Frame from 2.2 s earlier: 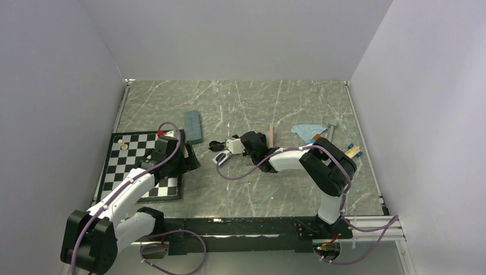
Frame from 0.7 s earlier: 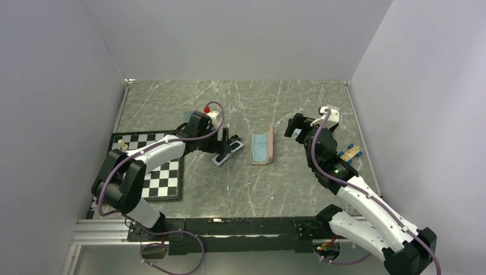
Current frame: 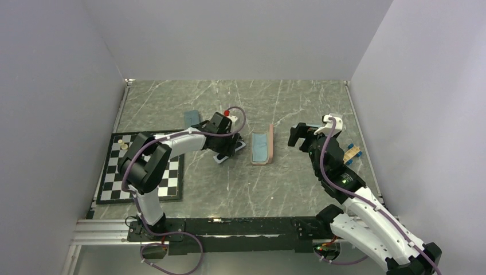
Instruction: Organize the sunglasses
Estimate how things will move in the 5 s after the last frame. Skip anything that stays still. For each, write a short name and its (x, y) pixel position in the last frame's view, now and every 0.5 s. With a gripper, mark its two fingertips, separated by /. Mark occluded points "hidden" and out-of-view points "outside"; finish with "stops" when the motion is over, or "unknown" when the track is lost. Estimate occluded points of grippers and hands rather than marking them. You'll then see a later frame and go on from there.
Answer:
white-framed sunglasses: (229, 152) (232, 155) (234, 159) (244, 149) (258, 145) stops
robot's left gripper: (221, 150)/(234, 155) (225, 153)/(233, 157) (228, 161)/(237, 164) (239, 148)/(248, 148) (253, 148)/(262, 146) (255, 148)/(264, 146) (256, 150)/(265, 148) (255, 148)/(267, 145) (241, 146)/(261, 141) (237, 148)/(240, 147) (244, 151)/(245, 151)
robot's right gripper: (292, 128)/(316, 131) (294, 130)/(318, 133) (296, 131)/(319, 135) (302, 130)/(323, 139) (304, 131)/(325, 141) (305, 131)/(326, 142) (306, 133)/(327, 144) (306, 134)/(328, 144) (299, 136)/(321, 145) (277, 142)/(292, 146) (271, 140)/(278, 142)

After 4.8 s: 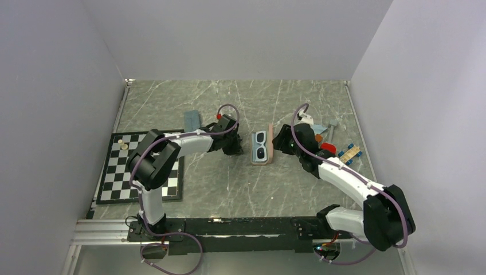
blue-grey glasses case with green lining: (193, 127) (193, 127) (193, 127) (193, 127) (193, 127) (193, 127) (193, 127) (195, 128) (227, 129) (241, 153) (239, 154)
robot's left gripper: (241, 152)/(243, 152) (247, 149)/(248, 149) (249, 147)/(250, 147) (249, 147)/(250, 147) (233, 130)/(252, 127) (180, 116)/(200, 109) (182, 124)/(201, 120) (189, 127)/(203, 124) (228, 123)/(234, 129) (249, 147)/(245, 160) (248, 148)/(243, 162)
robot's right gripper: (273, 140)/(284, 143) (270, 141)/(275, 142) (264, 139)/(266, 139) (252, 140)/(254, 140) (261, 129)/(280, 133) (296, 128)/(316, 136) (297, 137)/(318, 144) (296, 138)/(317, 144) (264, 141)/(278, 133) (248, 154)/(254, 135) (245, 156)/(249, 136)

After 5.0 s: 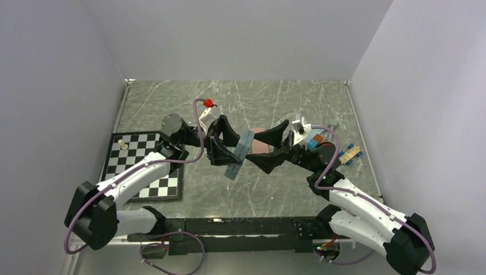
blue-grey glasses case with green lining: (239, 154) (243, 155) (247, 154) (247, 153) (246, 152) (246, 149) (246, 145) (246, 144) (232, 136) (230, 135) (220, 149)
robot's left gripper: (248, 148)/(243, 162) (250, 149)/(245, 163) (254, 148)/(251, 161) (253, 147)/(252, 159) (252, 149)/(249, 161) (241, 136)/(249, 147) (235, 138)/(249, 146) (218, 137)/(238, 146) (202, 125)/(221, 121) (223, 131)/(224, 131) (204, 138)/(206, 138)
robot's right gripper: (245, 156)/(250, 136) (247, 158)/(251, 137) (244, 159)/(248, 140) (242, 153)/(249, 139) (244, 155)/(249, 142) (248, 140)/(259, 133) (249, 139)/(263, 135) (247, 149)/(257, 131) (232, 146)/(240, 132) (231, 145)/(239, 133) (233, 164)/(245, 143)

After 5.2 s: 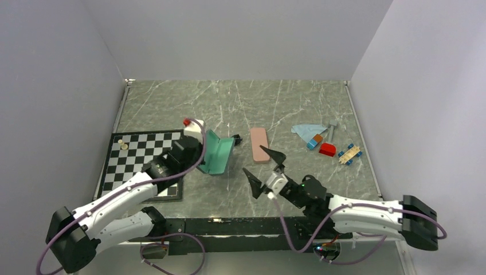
blue-grey glasses case with green lining: (216, 153) (216, 169) (208, 169) (200, 169) (199, 172) (198, 172) (200, 170) (204, 170) stops
robot's left gripper: (203, 148)/(205, 149) (200, 158)/(202, 158) (187, 161)/(189, 161) (180, 162)/(197, 161) (190, 156)/(214, 154) (176, 168)/(196, 160) (187, 173)/(205, 165) (194, 168)/(211, 161) (184, 159)/(203, 152) (175, 152)/(195, 145) (174, 155)/(194, 148)
robot's right gripper: (243, 168)/(258, 146) (254, 164)/(273, 145) (255, 164)/(275, 145) (255, 165)/(274, 147) (257, 161)/(277, 144) (253, 157)/(275, 144) (253, 157)/(274, 145) (253, 156)/(275, 144) (275, 134)/(298, 134) (291, 117)/(307, 122) (296, 127)/(297, 127)

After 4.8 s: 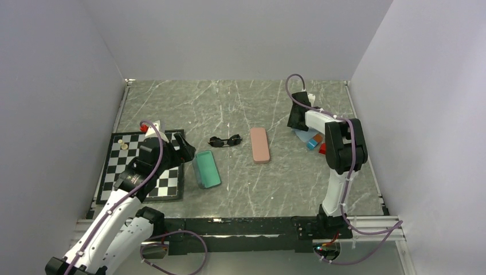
light blue cleaning cloth: (308, 132) (290, 136) (243, 176) (244, 190) (254, 188) (254, 188) (254, 188) (254, 189) (253, 192) stops
robot's left gripper: (174, 155)/(194, 148) (178, 151)/(198, 145) (188, 145)/(206, 141) (193, 147)/(211, 144) (215, 149)/(234, 152) (209, 154)/(230, 156) (205, 156)/(226, 157) (204, 156)/(225, 156) (219, 165)/(239, 170) (229, 194)/(243, 198) (232, 201)/(244, 203)
robot's right gripper: (292, 127)/(301, 129) (285, 130)/(286, 131) (240, 174)/(241, 174) (235, 188)/(236, 188) (277, 167)/(294, 173) (260, 197)/(271, 197) (257, 195)/(264, 195) (260, 196)/(263, 196) (269, 199)/(270, 199) (268, 199)/(270, 199) (260, 200)/(262, 200)

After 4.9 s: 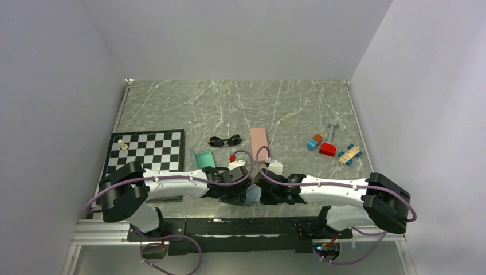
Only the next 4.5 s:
light blue cleaning cloth: (252, 194) (253, 194) (253, 194) (254, 195) (255, 195) (256, 196) (255, 191) (256, 181) (254, 189) (251, 196)
robot's left gripper: (232, 201)/(244, 203) (240, 198)/(247, 199) (234, 201)/(243, 202) (240, 202)/(246, 203) (246, 201)/(246, 201) (243, 196)/(243, 196) (245, 181)/(245, 181) (248, 170)/(248, 170) (242, 171)/(242, 171) (243, 185)/(243, 185)
robot's right gripper: (261, 200)/(262, 200) (260, 202)/(262, 202) (260, 203)/(262, 203) (261, 203)/(263, 203) (263, 204)/(264, 204) (266, 205)/(267, 205) (265, 187)/(265, 187) (267, 175)/(267, 175) (264, 176)/(264, 176) (263, 198)/(263, 198)

